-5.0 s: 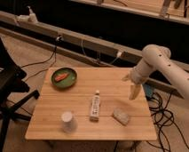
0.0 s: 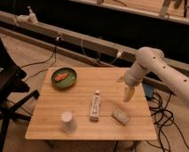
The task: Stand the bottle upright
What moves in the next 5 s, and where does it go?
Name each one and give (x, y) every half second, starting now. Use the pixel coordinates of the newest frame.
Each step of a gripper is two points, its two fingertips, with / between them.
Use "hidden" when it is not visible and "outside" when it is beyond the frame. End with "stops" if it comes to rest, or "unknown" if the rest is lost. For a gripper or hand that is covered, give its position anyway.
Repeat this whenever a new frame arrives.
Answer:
robot's right gripper: (121, 102)/(117, 84) (112, 99)/(119, 83) (110, 98)/(113, 88) (107, 97)/(110, 87) (107, 96)/(110, 85) (103, 101)/(107, 87) (99, 97)/(108, 82) (96, 93)/(108, 83) (96, 94)/(103, 87) (96, 96)/(102, 90) (93, 98)/(105, 89)

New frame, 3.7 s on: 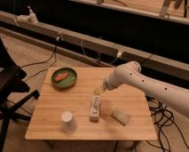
robot's right gripper: (97, 93)/(107, 86) (97, 95)/(103, 89) (95, 97)/(102, 90) (92, 95)/(107, 88) (91, 89)/(107, 90) (95, 90)/(104, 90) (95, 92)/(104, 92) (91, 90)/(106, 90) (89, 90)/(106, 90) (89, 92)/(105, 92) (92, 93)/(101, 93)

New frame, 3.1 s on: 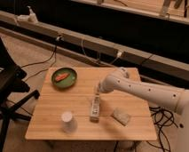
robot's right gripper: (95, 92)/(104, 92) (89, 90)/(106, 90) (89, 90)/(106, 90) (89, 92)/(105, 92) (91, 93)/(101, 93) (91, 94)/(100, 94) (91, 94)/(101, 93) (91, 92)/(101, 91) (89, 93)/(99, 92) (86, 94)/(102, 92) (86, 97)/(102, 95)

